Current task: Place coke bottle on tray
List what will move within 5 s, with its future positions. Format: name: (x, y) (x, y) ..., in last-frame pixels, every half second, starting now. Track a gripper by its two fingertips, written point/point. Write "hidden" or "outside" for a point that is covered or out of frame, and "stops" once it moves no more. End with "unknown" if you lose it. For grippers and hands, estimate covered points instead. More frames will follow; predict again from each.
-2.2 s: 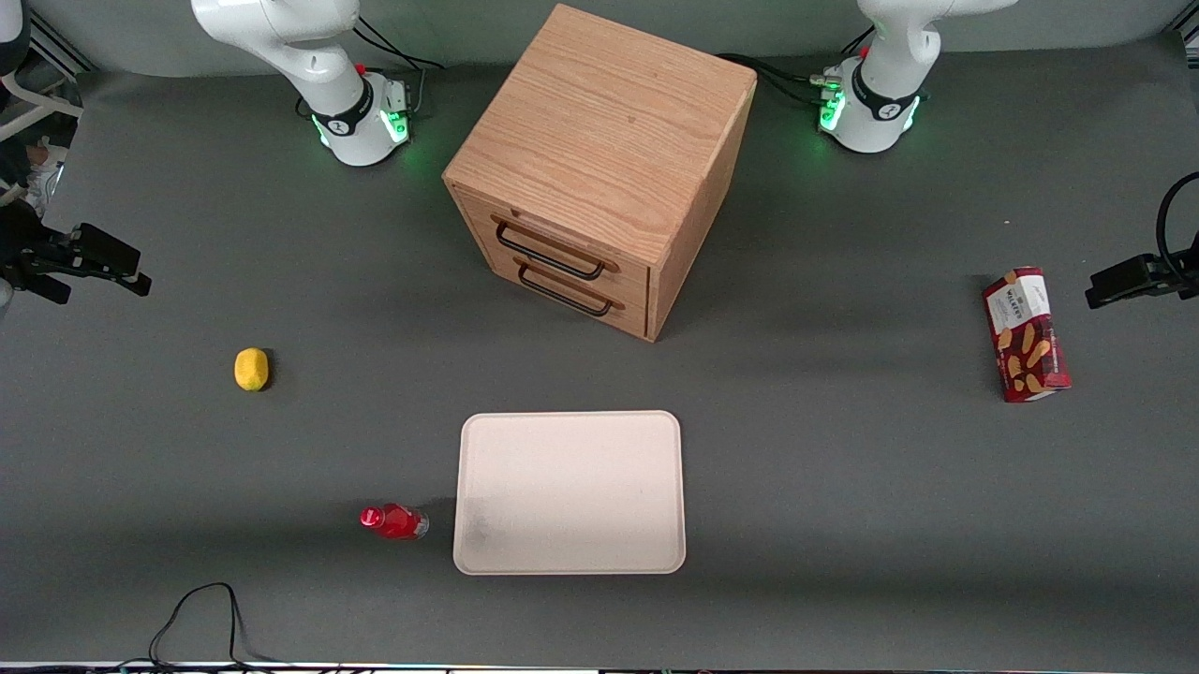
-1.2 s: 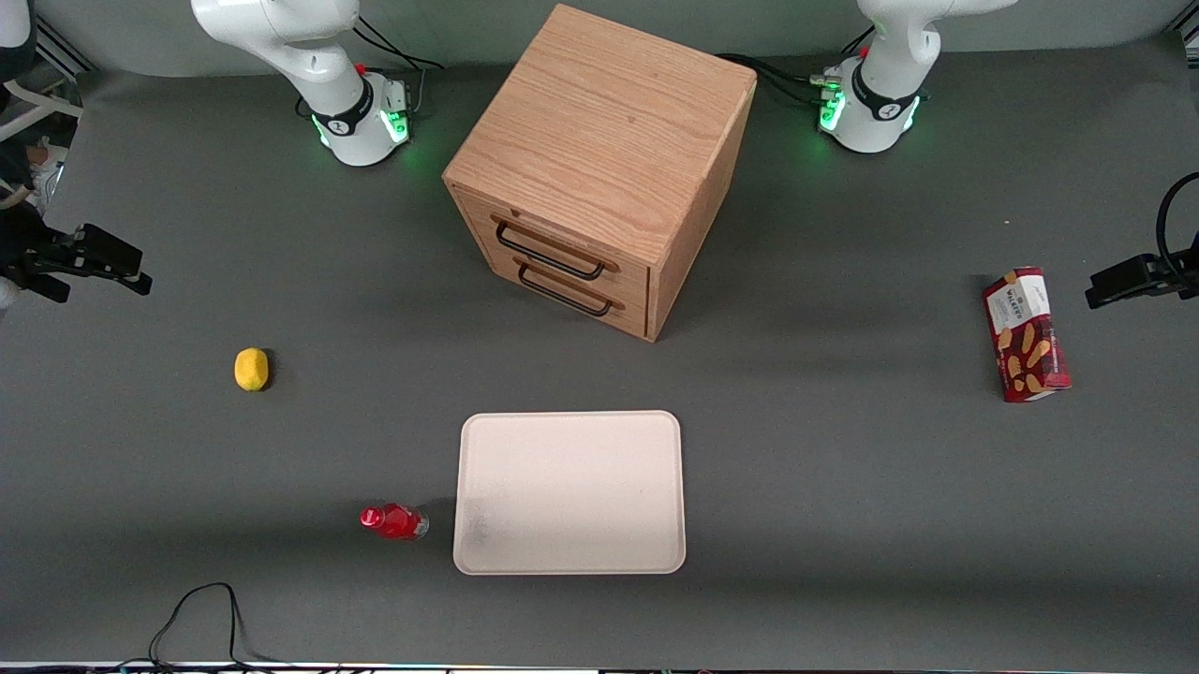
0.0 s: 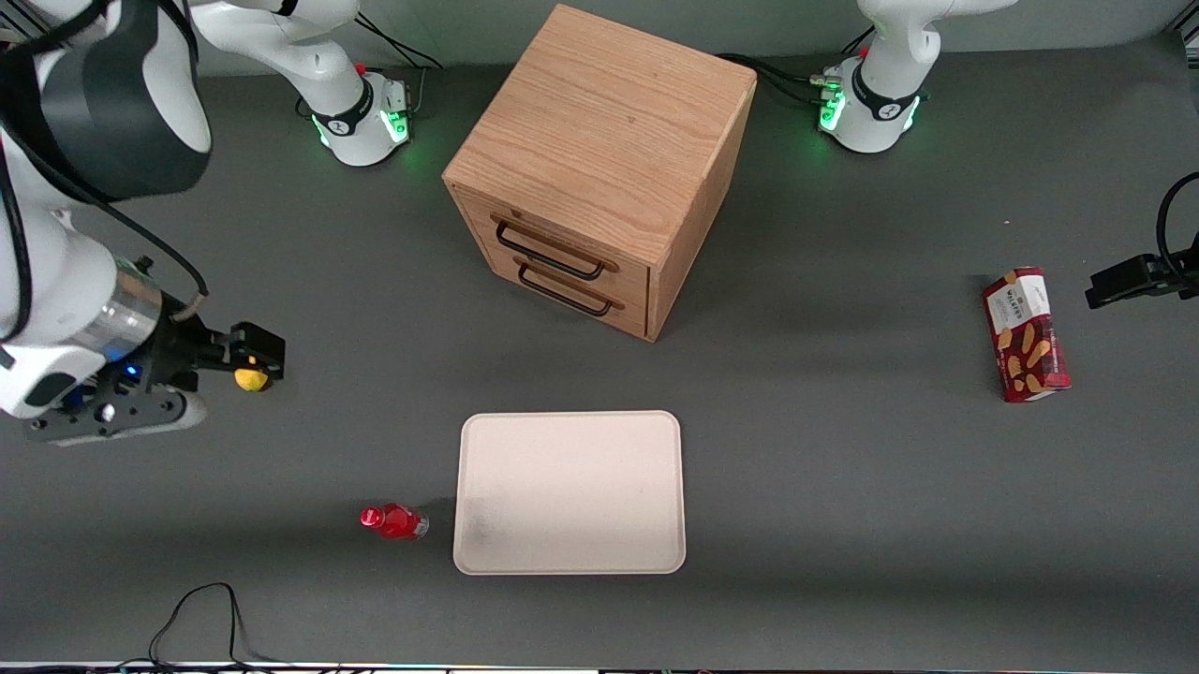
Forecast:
red coke bottle: (395, 520) (395, 520) (395, 520) (395, 520) (395, 520) (395, 520) (395, 520) (395, 520) (390, 519) (360, 497) (307, 444)
gripper: (201, 383)/(279, 372) (248, 458)/(322, 445) (258, 481)/(331, 468) (293, 513)/(360, 502) (322, 533)/(385, 523) (337, 528)/(397, 518) (346, 526)/(405, 517) (355, 525)/(402, 518) (369, 524)/(388, 521) (332, 505)/(354, 501) (247, 429)/(273, 424)

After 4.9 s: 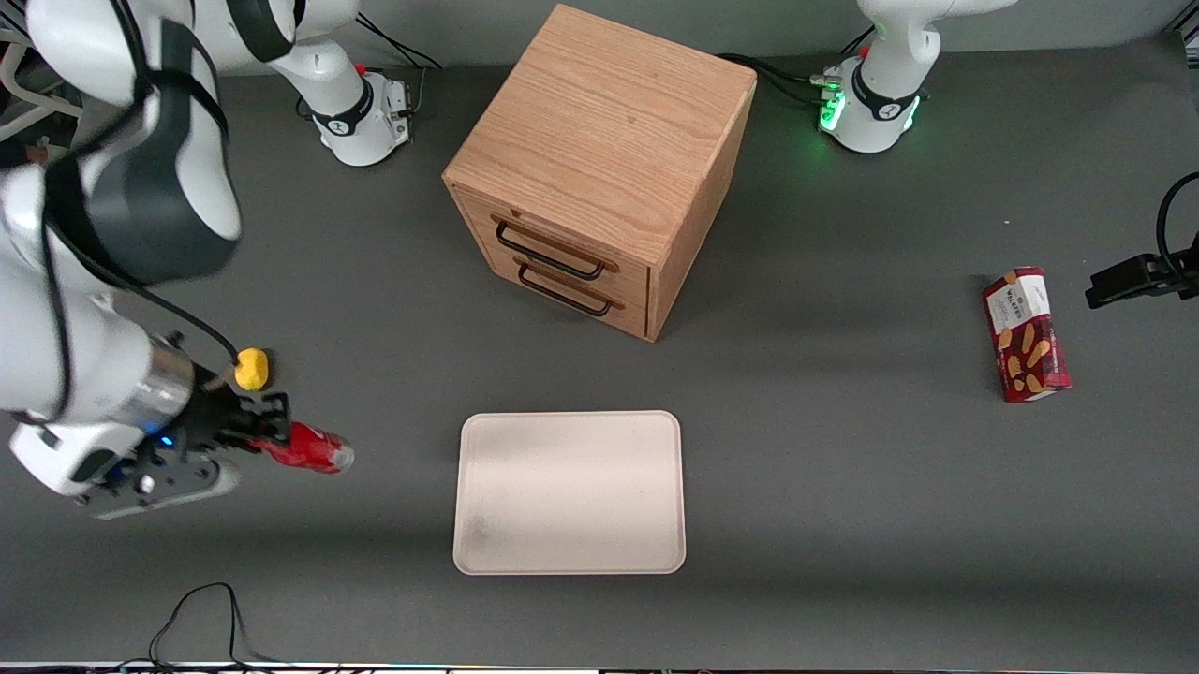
red coke bottle: (303, 447) (321, 432) (406, 436) (440, 457) (463, 496) (473, 514) stops
gripper: (264, 446)/(289, 441) (269, 424)/(295, 417) (384, 429)/(407, 419) (400, 447)/(424, 437) (429, 493)/(451, 484) (447, 512)/(467, 503) (454, 512)/(474, 504) (456, 511)/(476, 503) (441, 519)/(488, 500) (356, 470)/(424, 446) (178, 376)/(254, 360)

